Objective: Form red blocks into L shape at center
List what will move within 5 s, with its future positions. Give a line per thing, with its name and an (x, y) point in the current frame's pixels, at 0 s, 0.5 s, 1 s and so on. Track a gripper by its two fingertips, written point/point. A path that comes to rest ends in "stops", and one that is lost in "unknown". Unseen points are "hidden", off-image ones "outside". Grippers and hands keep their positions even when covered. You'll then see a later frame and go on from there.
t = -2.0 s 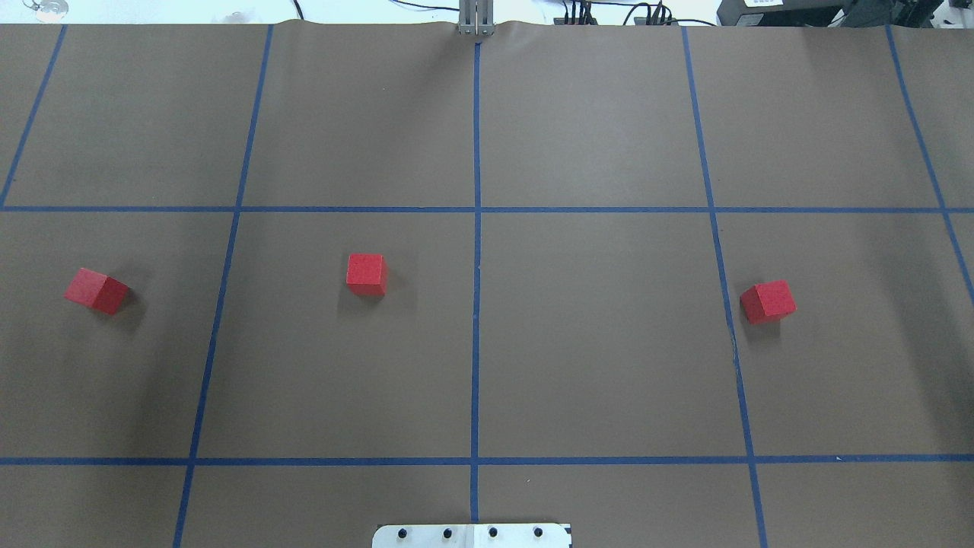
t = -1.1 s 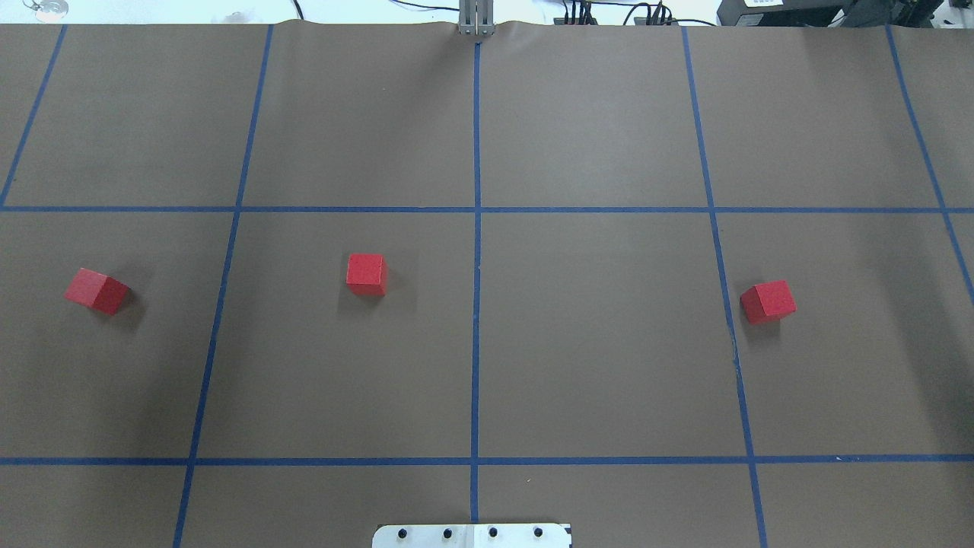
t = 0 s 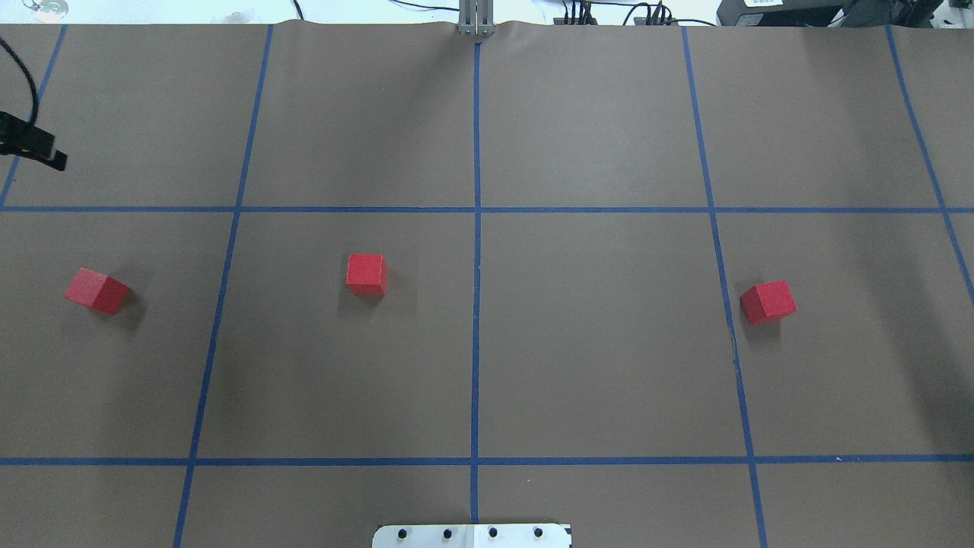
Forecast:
red block: (365, 274) (365, 274) (365, 274) (365, 274) (365, 274) (365, 274) (367, 275) (380, 263) (436, 223) (470, 204) (470, 207)
robot's left gripper: (0, 161)/(63, 164) (205, 197)/(268, 189) (311, 250)/(372, 245) (334, 266)/(392, 263) (337, 268)/(394, 265) (340, 270)/(396, 267) (348, 274)/(399, 272) (367, 264)/(399, 262) (416, 221)/(451, 218) (453, 204)/(486, 201) (454, 207)/(486, 205)

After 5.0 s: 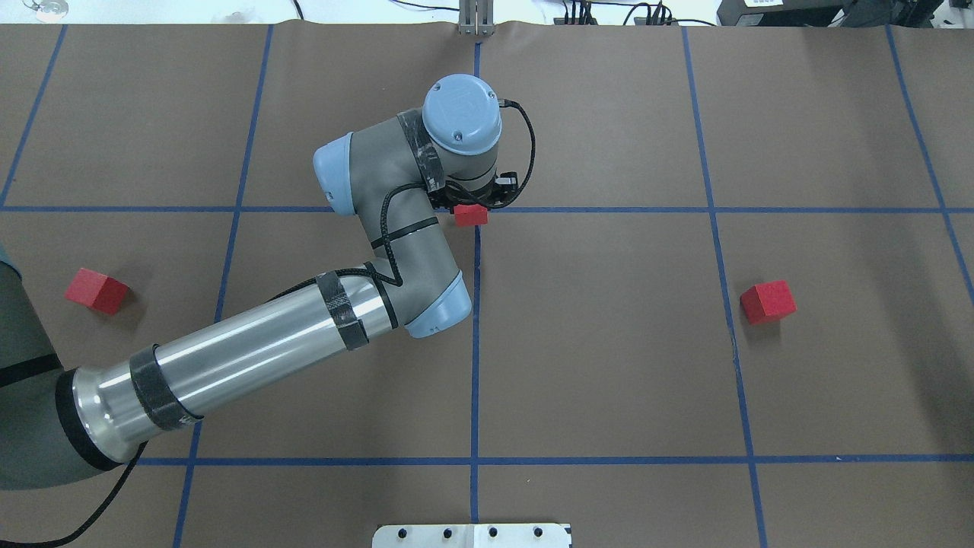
robot's left gripper: (454, 207)/(486, 205) (455, 211)/(487, 209) (457, 216)/(488, 214) (459, 221)/(492, 219) (454, 212)/(506, 209) (436, 155)/(493, 145) (396, 133)/(456, 125) (386, 135)/(445, 127) (383, 141)/(442, 134) stops
robot's right gripper: outside outside outside outside outside (960, 184)/outside (803, 232)/(862, 230) (746, 276)/(802, 272) (746, 289)/(801, 285) (743, 302)/(796, 297) (747, 302)/(778, 299)

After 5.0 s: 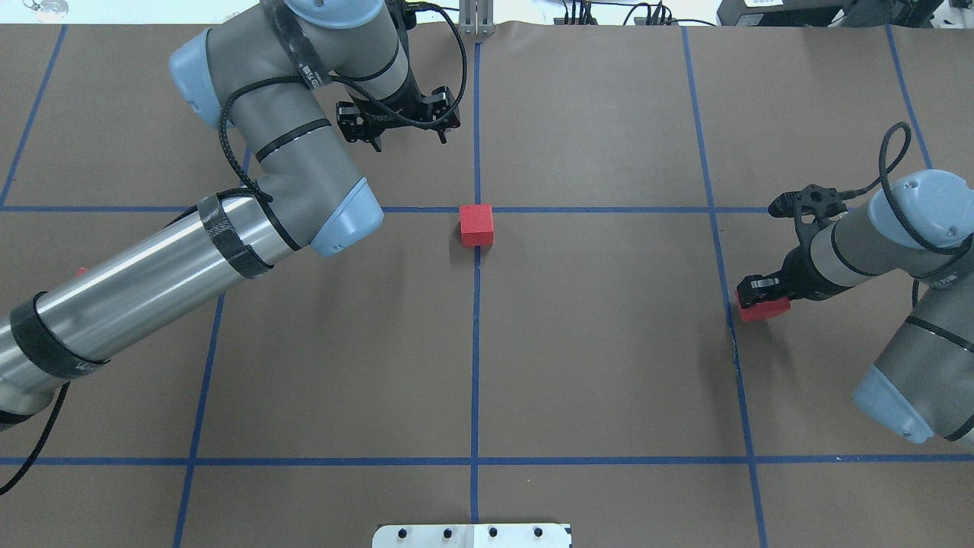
red block: (762, 300) (716, 281) (603, 276) (530, 270) (478, 263) stops
robot's left gripper: (382, 145)/(441, 138) (371, 146)/(429, 141) (278, 138)/(335, 141) (220, 136)/(276, 140) stops
robot's right gripper: (746, 301)/(777, 298) (707, 281)/(738, 277) (582, 274)/(616, 268) (486, 270)/(519, 264) (462, 264)/(494, 260) stops

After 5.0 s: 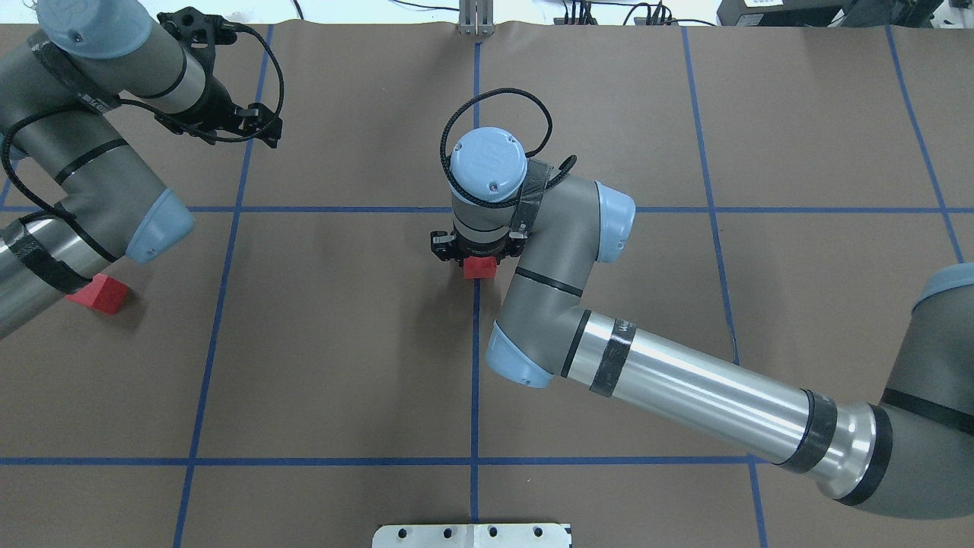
robot's left gripper: (218, 139)/(274, 143) (218, 139)/(274, 143) (217, 140)/(273, 144) (217, 140)/(273, 144) (215, 141)/(271, 144) (168, 177)/(225, 181) (79, 240)/(135, 248) (47, 264)/(101, 276) (48, 268)/(102, 280) (52, 271)/(106, 282) (67, 283)/(118, 296)
robot's right gripper: (465, 259)/(496, 257) (466, 256)/(497, 254) (466, 255)/(498, 253) (463, 252)/(503, 250) (448, 224)/(503, 223) (491, 173)/(551, 178) (580, 158)/(640, 164) (606, 172)/(665, 177) stops

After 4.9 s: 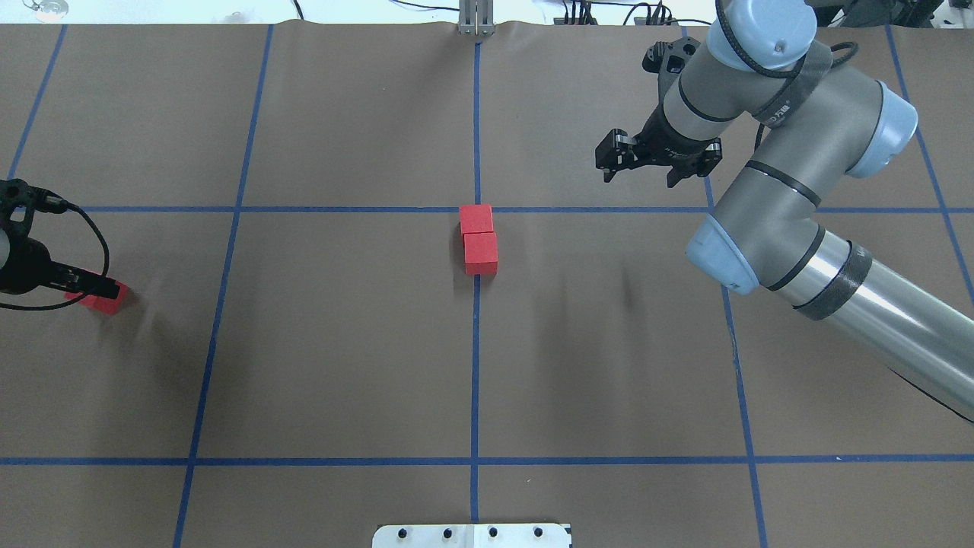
red block: (97, 291) (97, 291) (97, 291) (99, 289) (116, 257) (174, 207) (231, 186) (288, 201) (336, 207) (372, 200) hidden
robot's left gripper: (64, 280)/(116, 292) (67, 293)/(119, 305) (67, 297)/(118, 308) (86, 298)/(116, 304) (102, 263)/(134, 268) (156, 212)/(189, 217) (220, 191)/(253, 193) (294, 212)/(323, 195) (340, 226)/(357, 200) (379, 219)/(389, 191) (402, 235)/(411, 207)

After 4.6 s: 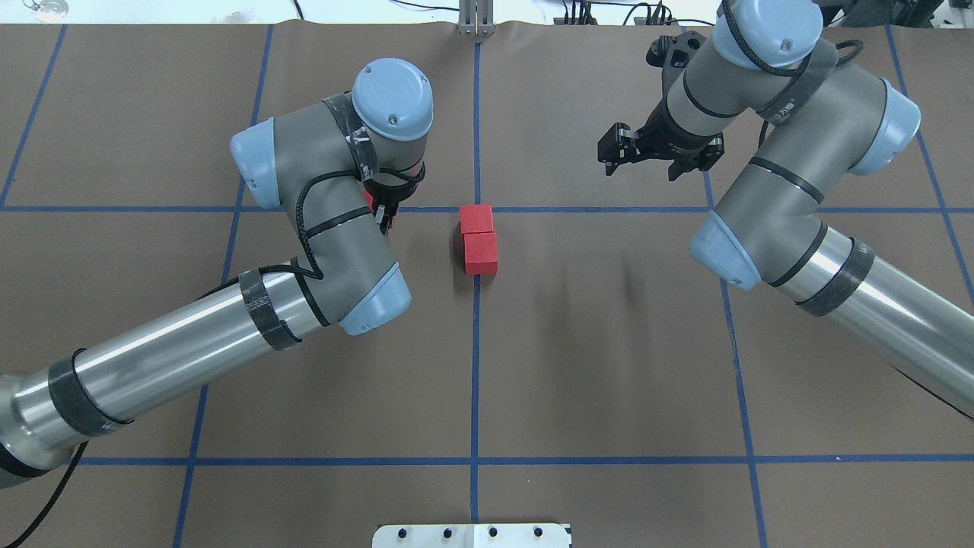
robot's left gripper: (384, 223)/(394, 195) (408, 237)/(416, 208) (411, 230)/(417, 202) (422, 226)/(426, 199) (442, 224)/(443, 197) (451, 239)/(452, 212) stops

